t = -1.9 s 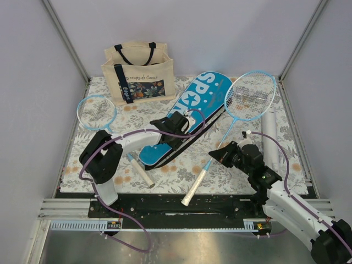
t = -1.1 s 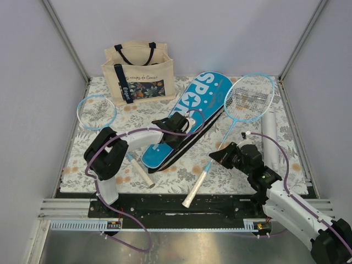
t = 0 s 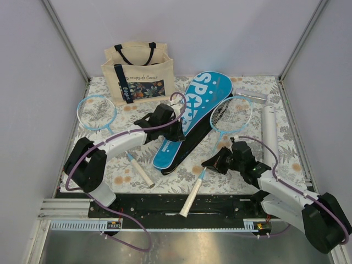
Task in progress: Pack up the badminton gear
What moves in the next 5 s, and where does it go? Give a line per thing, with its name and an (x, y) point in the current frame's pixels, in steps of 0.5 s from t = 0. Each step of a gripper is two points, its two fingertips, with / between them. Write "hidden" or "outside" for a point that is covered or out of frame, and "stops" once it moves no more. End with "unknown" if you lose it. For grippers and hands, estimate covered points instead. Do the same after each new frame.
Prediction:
light blue badminton racket: (218, 144) (206, 150) (201, 142) (196, 134) hidden hidden hidden hidden hidden hidden hidden
blue SPORT racket cover: (195, 118) (195, 119) (194, 121) (194, 123) (194, 126) (194, 124) (190, 126) (190, 126) (190, 126) (190, 126) (193, 124)
robot's left gripper: (184, 138)/(184, 138) (184, 141)/(184, 141) (184, 144)/(184, 144) (185, 148)/(185, 148) (184, 150)/(184, 150) (183, 149)/(184, 149) (174, 147)/(181, 146) (141, 136)/(150, 132) (124, 153)/(130, 148) (126, 156)/(129, 153) (129, 158)/(129, 157)
robot's right gripper: (203, 164)/(203, 164) (197, 169)/(197, 169) (190, 156)/(190, 156) (188, 148)/(188, 148) (186, 138)/(186, 138) (185, 133)/(187, 136) (192, 141)/(196, 144) (198, 141)/(203, 145) (200, 143)/(205, 146) (198, 147)/(203, 150) (183, 151)/(190, 153)

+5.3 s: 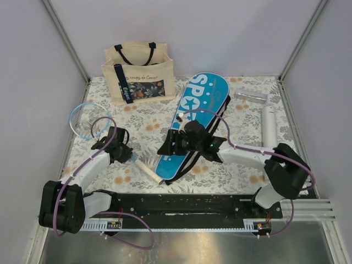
light blue badminton racket: (111, 139) (117, 142) (119, 138) (118, 131) (127, 99) (187, 84) (220, 108) (233, 122) (236, 132) (235, 138) (234, 138)
robot's left gripper: (130, 156)/(130, 155) (134, 158)/(135, 158) (136, 156)/(136, 156) (127, 148)/(135, 138) (118, 129)/(132, 121) (135, 128)/(148, 125) (172, 135)/(185, 141) (184, 147)/(194, 155) (192, 148)/(192, 148) (187, 142)/(195, 147) (185, 143)/(193, 149)
robot's right gripper: (158, 152)/(167, 152) (140, 166)/(147, 166) (139, 167)/(141, 168) (141, 166)/(143, 167) (145, 141)/(146, 142) (189, 126)/(190, 127) (214, 143)/(216, 145) (222, 156)/(224, 158) (225, 164)/(228, 166) (226, 167)/(228, 169) (224, 167)/(226, 169)

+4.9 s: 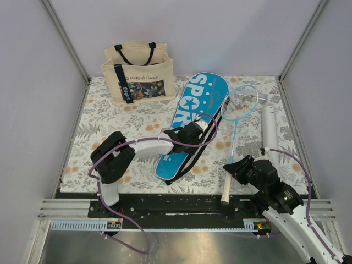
light blue badminton racket: (234, 138) (233, 139) (231, 140) (228, 141) (222, 140) (215, 138) (208, 135) (204, 131) (200, 130) hidden hidden
robot's left gripper: (185, 143)/(193, 149) (185, 143)/(192, 148) (189, 147)/(189, 147) (190, 143)/(190, 143) (192, 142)/(192, 142) (195, 143)/(195, 143) (197, 146)/(197, 146) (198, 148)/(198, 148) (195, 148)/(195, 148) (189, 147)/(189, 147) (188, 149)/(189, 148)
robot's right gripper: (224, 167)/(227, 169) (223, 167)/(225, 170) (222, 167)/(224, 170) (220, 169)/(222, 172) (215, 173)/(217, 176) (209, 175)/(211, 178) (205, 166)/(208, 168) (199, 153)/(201, 155) (189, 151)/(191, 154) (183, 150)/(185, 152) (183, 150)/(187, 154)

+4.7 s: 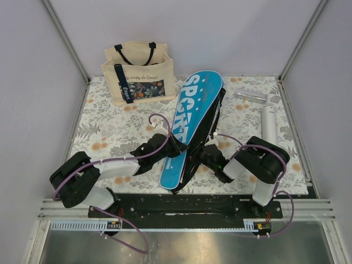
robot's left gripper: (188, 147)/(188, 147) (186, 152)/(189, 151) (176, 146)/(184, 145) (160, 158)/(169, 155) (162, 166)/(170, 163) (158, 163)/(167, 161) (170, 160)/(179, 160) (180, 166)/(188, 167) (180, 166)/(188, 167) (173, 153)/(184, 155) (165, 151)/(174, 159)
robot's right gripper: (181, 150)/(183, 152) (187, 151)/(193, 156) (194, 154)/(201, 160) (187, 165)/(193, 170) (180, 170)/(180, 170) (188, 157)/(195, 162) (206, 140)/(215, 147) (198, 139)/(206, 146) (197, 139)/(203, 145) (202, 142)/(202, 142) (204, 137)/(204, 137)

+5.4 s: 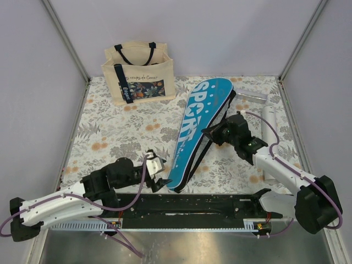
blue SPORT racket cover: (200, 128) (199, 125) (199, 123) (199, 122) (196, 122) (193, 122) stops
robot's left gripper: (166, 162)/(173, 179) (162, 166)/(165, 185) (163, 164)/(166, 181) (159, 162)/(161, 169) (153, 162)/(153, 163) (149, 161)/(149, 162) (151, 158)/(151, 159) (151, 158)/(152, 159) (153, 158)/(154, 159) stops
robot's right gripper: (203, 131)/(203, 131) (201, 124)/(201, 124) (199, 122)/(199, 122) (199, 124)/(199, 124) (199, 124)/(203, 130) (224, 99)/(230, 101) (217, 124)/(221, 130) (206, 121)/(208, 126) (209, 115)/(209, 115) (209, 93)/(209, 94) (201, 89)/(201, 90)

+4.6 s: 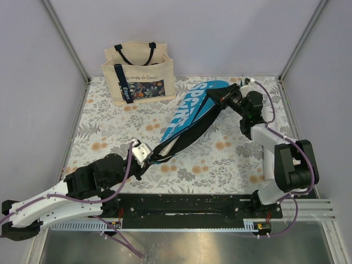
light blue badminton racket: (195, 119) (194, 119) (193, 118) (195, 117) (195, 116) (193, 116) (190, 114) (188, 113) (189, 114) (192, 117) (193, 118)
blue SPORT racket cover: (193, 120) (192, 120) (191, 120) (194, 120) (193, 119) (192, 118) (189, 116) (186, 116) (187, 117) (190, 120) (191, 120)
robot's right gripper: (206, 90)/(206, 91) (201, 86)/(201, 88) (182, 90)/(181, 93) (169, 95)/(168, 98) (161, 89)/(161, 92) (147, 106)/(146, 109) (143, 110)/(143, 113) (142, 113)/(142, 115) (139, 114)/(139, 116) (152, 115)/(160, 119) (183, 102)/(192, 104)

